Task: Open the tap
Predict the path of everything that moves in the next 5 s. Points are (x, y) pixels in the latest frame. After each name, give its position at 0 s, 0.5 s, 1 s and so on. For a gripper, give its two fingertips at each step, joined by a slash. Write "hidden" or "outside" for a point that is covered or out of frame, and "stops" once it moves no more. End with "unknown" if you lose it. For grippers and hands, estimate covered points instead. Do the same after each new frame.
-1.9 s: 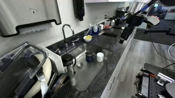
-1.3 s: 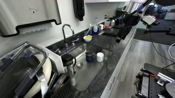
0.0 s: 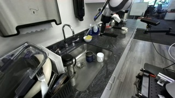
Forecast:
gripper: (101, 32)/(101, 36) (101, 31)/(100, 36) (99, 31)/(99, 36) (92, 29)/(93, 35) (87, 31)/(89, 36) (87, 32)/(88, 37) (85, 33)/(86, 38) (83, 33)/(84, 38) (82, 34)/(83, 38) (80, 34)/(81, 39) (80, 34)/(82, 39)

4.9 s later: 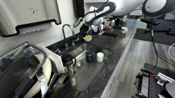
gripper: (80, 34)/(82, 39) (80, 35)/(81, 40) (78, 37)/(79, 40) (79, 37)/(79, 38) (79, 38)/(80, 39) (80, 38)/(80, 39) (79, 39)/(80, 40) (79, 39)/(79, 40) (79, 40)/(78, 41) (75, 41)/(74, 43) (78, 36)/(75, 40)

